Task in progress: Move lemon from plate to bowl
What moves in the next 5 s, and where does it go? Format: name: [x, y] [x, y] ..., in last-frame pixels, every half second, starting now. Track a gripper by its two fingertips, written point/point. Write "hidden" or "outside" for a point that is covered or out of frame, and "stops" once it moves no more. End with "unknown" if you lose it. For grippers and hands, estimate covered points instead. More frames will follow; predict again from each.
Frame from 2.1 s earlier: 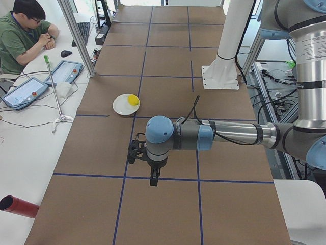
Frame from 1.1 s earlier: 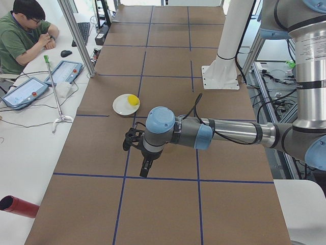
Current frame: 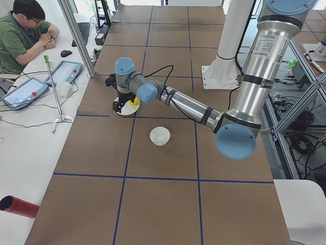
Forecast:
yellow lemon: [133, 100] [133, 100] [133, 100] [133, 100] [133, 100] [133, 101] [133, 101] [135, 103] [137, 104] [141, 109] [150, 118]
black robot gripper: [116, 111]/[118, 107] [118, 102]/[120, 98] [121, 102]/[122, 98] [123, 103]/[125, 99] [125, 105]/[127, 100] [127, 105]/[128, 100] [128, 106]/[129, 100] [132, 108]/[133, 101] [135, 110]/[136, 102] [140, 115]/[141, 106] [149, 124]/[150, 115]

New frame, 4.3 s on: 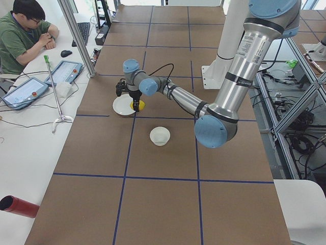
yellow lemon: [138, 105] [146, 114] [154, 123] [161, 130] [161, 132] [161, 133] [161, 135] [161, 136] [161, 136] [161, 137] hidden
black robot gripper: [137, 111]/[138, 103] [145, 120]/[146, 112] [154, 129]/[155, 120] [162, 137]/[162, 128] [162, 138]/[162, 129] [161, 139]/[162, 131] [160, 140]/[161, 132] [153, 145]/[154, 137] [142, 157]/[143, 151] [140, 175]/[142, 168] [146, 177]/[147, 171]

